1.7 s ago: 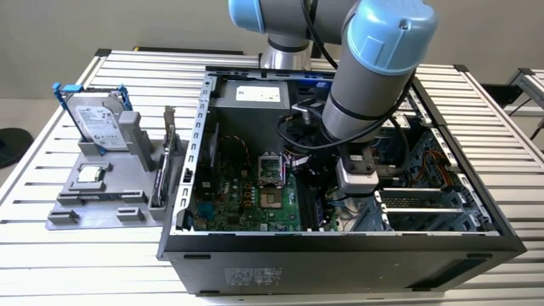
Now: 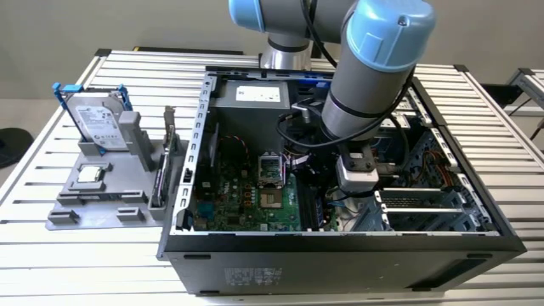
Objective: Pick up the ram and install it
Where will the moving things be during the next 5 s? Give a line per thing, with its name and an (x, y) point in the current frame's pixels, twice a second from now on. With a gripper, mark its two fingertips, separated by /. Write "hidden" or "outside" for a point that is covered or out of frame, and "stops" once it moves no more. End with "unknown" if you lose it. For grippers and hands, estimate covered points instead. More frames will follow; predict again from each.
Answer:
gripper: (318, 194)/(318, 194) (318, 194)/(318, 194) (318, 194)/(318, 194) (317, 194)/(317, 194) (317, 194)/(317, 194) (309, 193)/(327, 193) (296, 190)/(342, 191) (296, 188)/(343, 189) (298, 181)/(346, 182) (321, 184)/(321, 184) (321, 185)/(321, 185)

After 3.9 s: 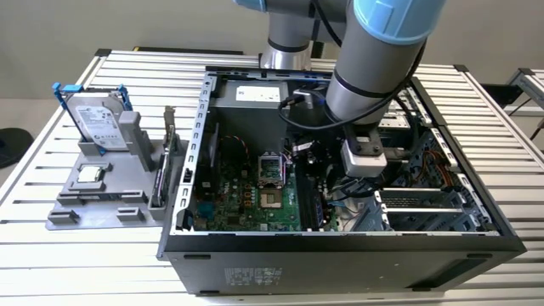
gripper: (298, 182)/(346, 183) (307, 181)/(337, 182) (321, 185)/(321, 185) stops

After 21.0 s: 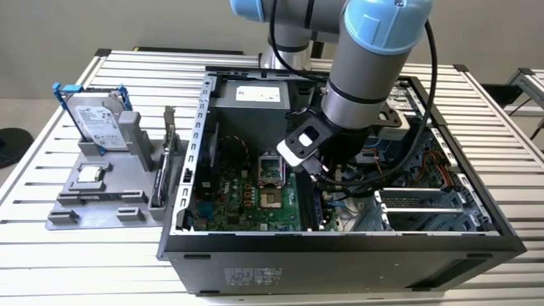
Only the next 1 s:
gripper: (318, 190)/(318, 190) (320, 184)/(320, 184) (322, 177)/(322, 177)

